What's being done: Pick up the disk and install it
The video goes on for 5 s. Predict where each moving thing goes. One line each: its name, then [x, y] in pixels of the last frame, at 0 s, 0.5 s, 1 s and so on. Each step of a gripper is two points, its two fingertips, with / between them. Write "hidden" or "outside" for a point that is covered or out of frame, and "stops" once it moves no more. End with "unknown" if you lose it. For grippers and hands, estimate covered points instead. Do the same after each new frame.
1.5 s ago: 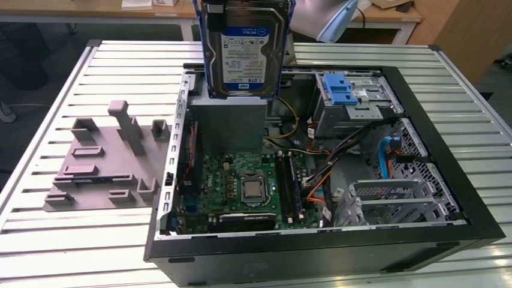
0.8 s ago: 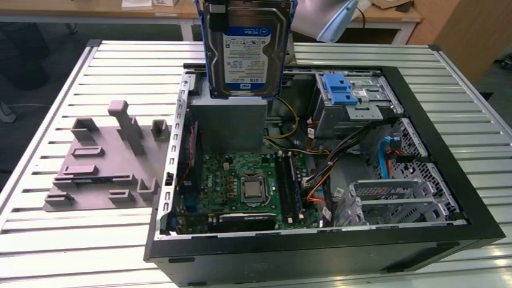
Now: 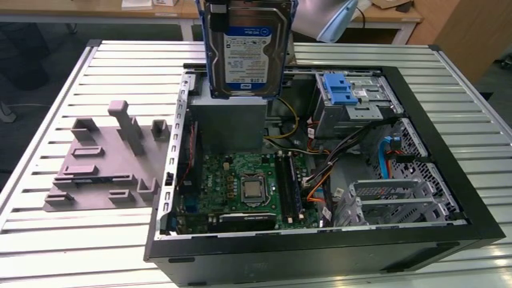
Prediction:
hard drive in blue caddy: [247, 43] [251, 43] [255, 43] [257, 44] [258, 44] [258, 44] [259, 45] [260, 45] [261, 46] [264, 46] [268, 46]
robot gripper: [219, 31]/[221, 23] [224, 31]/[225, 23] [228, 31]/[229, 23] [230, 31]/[231, 23] [231, 31]/[232, 23] [231, 31]/[232, 23] [232, 32]/[233, 24] [233, 32]/[234, 24] [234, 33]/[235, 25] [237, 33]/[238, 25] [242, 33]/[243, 25]

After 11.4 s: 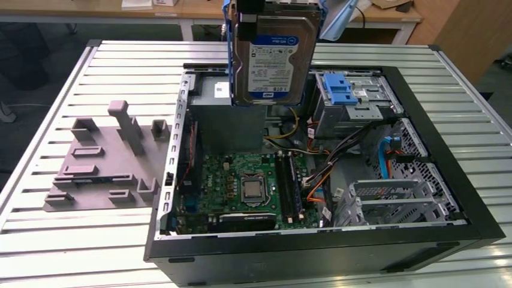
hard drive in blue caddy: [273, 53] [273, 55] [274, 58] [274, 60] [274, 61] [275, 62] [278, 62] [280, 64] [281, 67] [282, 70] [284, 72]
robot gripper: [247, 40]/[248, 32] [247, 43]/[248, 35] [247, 46]/[248, 38] [247, 48]/[248, 40] [247, 49]/[248, 40] [248, 50]/[249, 41] [251, 50]/[252, 41] [253, 52]/[253, 44] [254, 56]/[254, 47] [254, 60]/[254, 51] [257, 62]/[257, 53]

